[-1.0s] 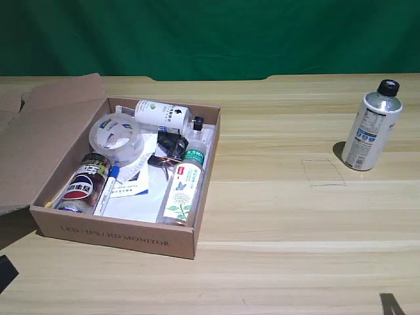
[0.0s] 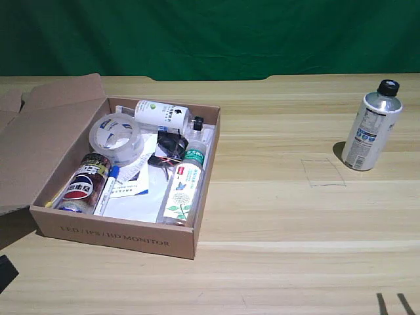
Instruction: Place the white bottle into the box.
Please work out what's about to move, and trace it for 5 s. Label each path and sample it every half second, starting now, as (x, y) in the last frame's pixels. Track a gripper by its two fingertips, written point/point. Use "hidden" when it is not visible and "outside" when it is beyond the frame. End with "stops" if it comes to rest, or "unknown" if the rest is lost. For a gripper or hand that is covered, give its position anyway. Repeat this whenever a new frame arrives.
white bottle with black cap: (371, 129) (371, 129) (371, 129) (371, 129) (371, 129) (371, 129) (371, 129) (371, 129) (370, 128) (368, 127) (311, 126)
gripper: outside outside outside (389, 143)/outside (362, 121)/(405, 124) (377, 112)/outside (368, 117)/(409, 122) (360, 123)/(397, 127) (357, 137)/(392, 141) (356, 136)/(383, 138) (309, 127)/(335, 121)

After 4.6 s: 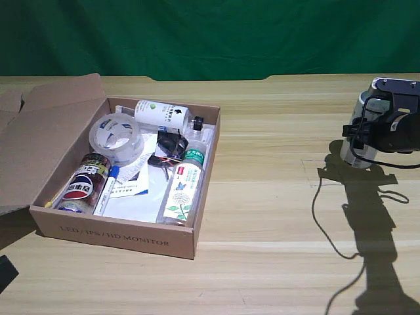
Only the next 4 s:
white bottle with black cap: (367, 127) (290, 125) (212, 124) (145, 127) (120, 152) (99, 174) (97, 182) stops
gripper: (355, 137)/(381, 139) (278, 118)/(303, 110) (153, 126)/(179, 111) (144, 142)/(171, 129) (142, 147)/(179, 133) (162, 100)/(173, 96) outside outside outside

